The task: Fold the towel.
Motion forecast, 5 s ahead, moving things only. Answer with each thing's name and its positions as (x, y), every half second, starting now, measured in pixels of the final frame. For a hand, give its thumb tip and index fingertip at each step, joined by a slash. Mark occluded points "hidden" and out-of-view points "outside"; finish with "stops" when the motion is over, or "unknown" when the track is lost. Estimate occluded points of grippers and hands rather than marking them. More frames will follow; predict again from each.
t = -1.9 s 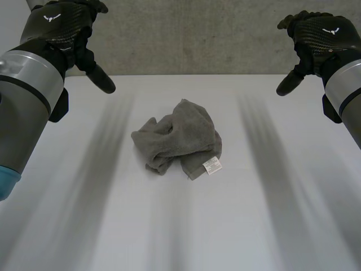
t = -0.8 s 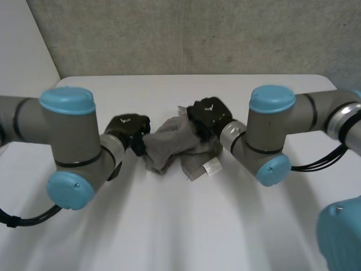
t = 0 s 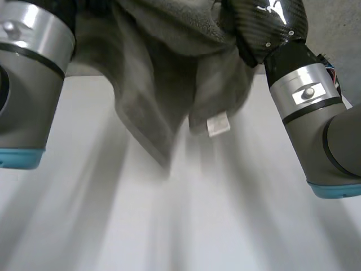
grey towel: (166, 59) (182, 152) (190, 190) (190, 189) (175, 103) (164, 129) (165, 148) (160, 149) (185, 125) (187, 140) (183, 102)
left robot hand: (99, 12)/(108, 2) (116, 155)/(129, 129) (122, 214)/(135, 181) (119, 209)/(131, 175) (81, 93)/(88, 70) (94, 146)/(105, 116) (92, 183)/(102, 155) (90, 191)/(100, 163) (62, 143)/(71, 109) (67, 113)/(75, 86) (82, 53)/(91, 28)
right robot hand: (243, 54)/(221, 23) (256, 142)/(226, 98) (261, 176)/(232, 136) (258, 166)/(237, 142) (280, 77)/(268, 57) (265, 120)/(253, 96) (280, 165)/(267, 141) (300, 156)/(293, 134) (326, 107)/(318, 82) (324, 97)/(308, 73) (301, 29)/(292, 8)

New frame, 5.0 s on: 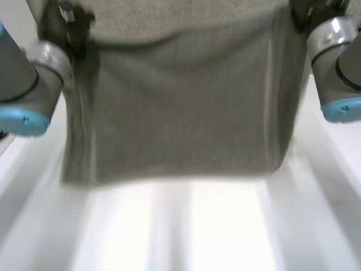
grey towel: (183, 102) (183, 59) (174, 127) (185, 146) (190, 155) (186, 152) (183, 155) (183, 155) (183, 155) (183, 155) (205, 157)
left robot hand: (82, 53)/(91, 28) (82, 64)/(89, 37) (94, 148)/(103, 128) (87, 147)/(96, 125) (90, 140)/(100, 118) (98, 131)/(108, 98) (86, 141)/(97, 90) (78, 155)/(85, 104) (77, 152)/(85, 103) (77, 150)/(84, 101) (82, 151)/(87, 100)
right robot hand: (301, 29)/(292, 8) (290, 55)/(275, 24) (273, 145)/(256, 120) (295, 141)/(275, 115) (296, 135)/(278, 110) (280, 128)/(267, 95) (286, 150)/(273, 101) (291, 185)/(276, 141) (291, 183)/(277, 145) (291, 181)/(278, 149) (313, 158)/(300, 128)

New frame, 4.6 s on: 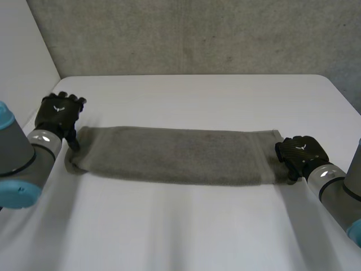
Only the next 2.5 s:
grey towel: (183, 155) (210, 157) (237, 159) (209, 159) (198, 164) (199, 163)
left robot hand: (77, 149)/(84, 101) (83, 151)/(87, 99) (90, 153)/(91, 97) (96, 156)/(97, 100) (109, 160)/(113, 102) (122, 163)/(129, 103)
right robot hand: (291, 181)/(278, 150) (319, 152)/(306, 123) (347, 123)/(333, 97) (205, 138)/(181, 106) (232, 165)/(209, 123) (263, 195)/(247, 166)

